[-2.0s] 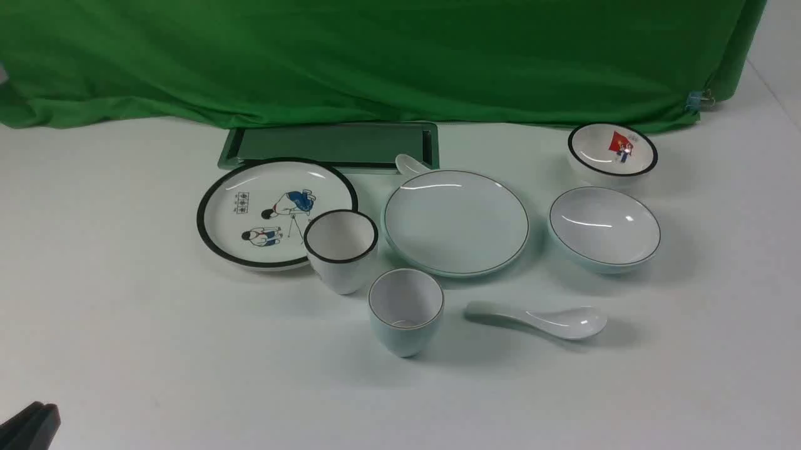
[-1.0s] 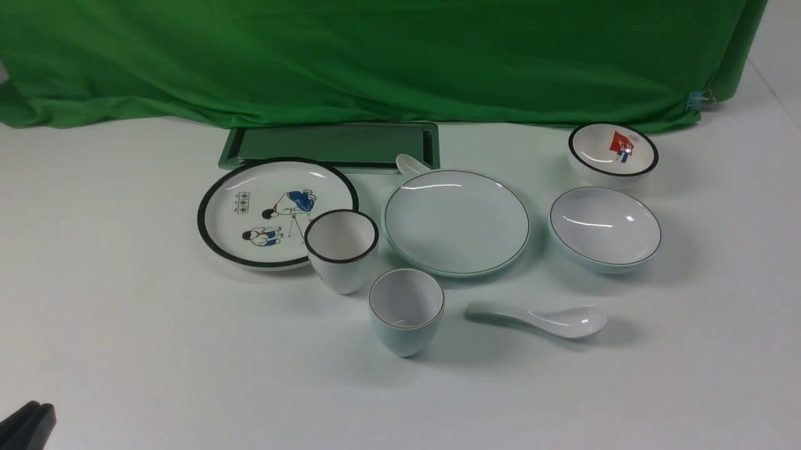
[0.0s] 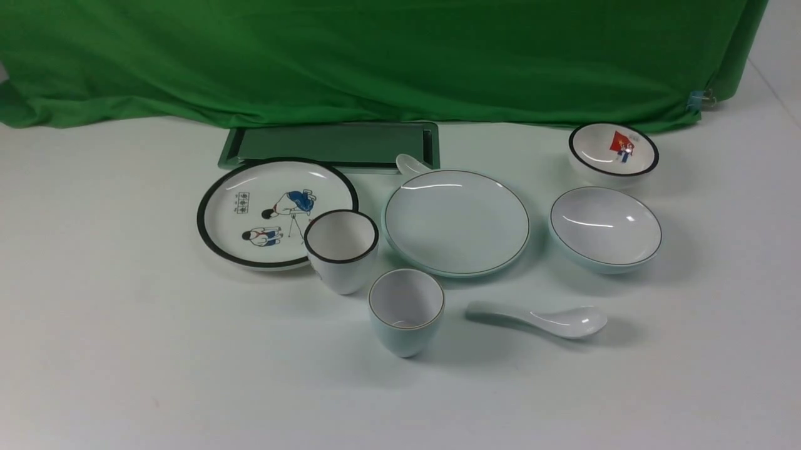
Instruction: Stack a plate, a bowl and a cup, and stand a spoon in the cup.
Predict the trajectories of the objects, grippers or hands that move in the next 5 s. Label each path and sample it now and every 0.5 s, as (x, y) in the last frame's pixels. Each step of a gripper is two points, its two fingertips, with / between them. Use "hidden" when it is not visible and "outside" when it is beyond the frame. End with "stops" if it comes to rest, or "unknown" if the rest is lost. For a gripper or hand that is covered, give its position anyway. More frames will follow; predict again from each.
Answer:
pale blue bowl: (605, 230) (605, 230) (605, 230) (605, 227) (594, 231) (578, 236) (562, 177) (446, 210) stops
pale blue cup: (405, 312) (405, 312) (405, 312) (405, 312) (405, 312) (405, 312) (405, 312) (405, 312) (426, 287) (438, 251) (439, 202)
robot's left gripper: outside outside (262, 191)/(263, 191) (297, 243)/(298, 244) (326, 258)/(327, 259) (337, 247)/(338, 247) (332, 279)/(335, 280) (348, 303)/(389, 315) (382, 311)/(398, 315) (426, 173)/(429, 175) (426, 168)/(429, 170)
robot's right gripper: outside outside (762, 284)/(768, 283) (623, 213)/(658, 210) (631, 221)/(645, 220) (604, 223)/(621, 220) (605, 167)/(611, 166) (488, 192)/(493, 191) (480, 190)/(502, 184) (569, 142)/(596, 127) (573, 261)/(597, 245)

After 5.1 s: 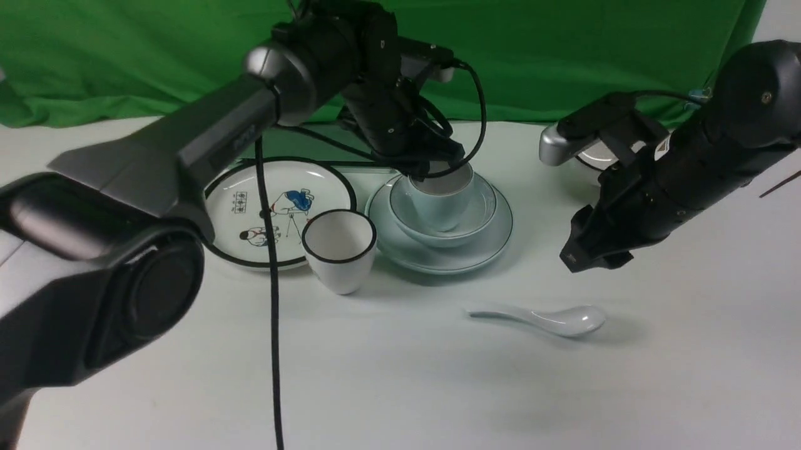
pale ceramic soup spoon: (538, 320) (538, 315) (537, 306) (487, 152) (444, 117) (430, 155) stops
robot's left gripper: (421, 172)/(424, 174) (388, 104)/(432, 120) outside (131, 48)/(145, 55) (66, 282)/(66, 282) (108, 270)/(109, 270) (97, 251)/(97, 252) (116, 288)/(116, 289) stops
robot's right gripper: (568, 261)/(590, 243) (503, 312)/(519, 275) (498, 320)/(503, 308) (452, 78)/(466, 70) (420, 94)/(433, 89) (402, 107)/(421, 97) (680, 34)/(682, 33) outside outside outside outside

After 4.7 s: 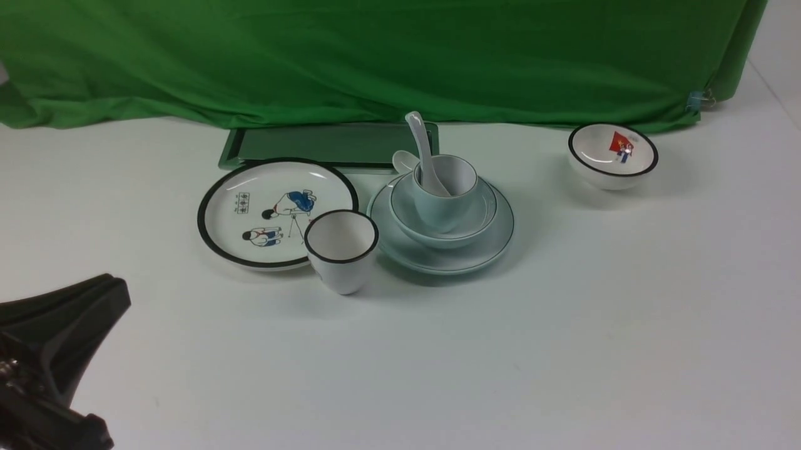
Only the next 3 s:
robot's left gripper: (118, 291)/(119, 292) (118, 291)/(119, 292) (118, 296)/(119, 296) (70, 386)/(71, 386) (61, 420)/(62, 420) stops

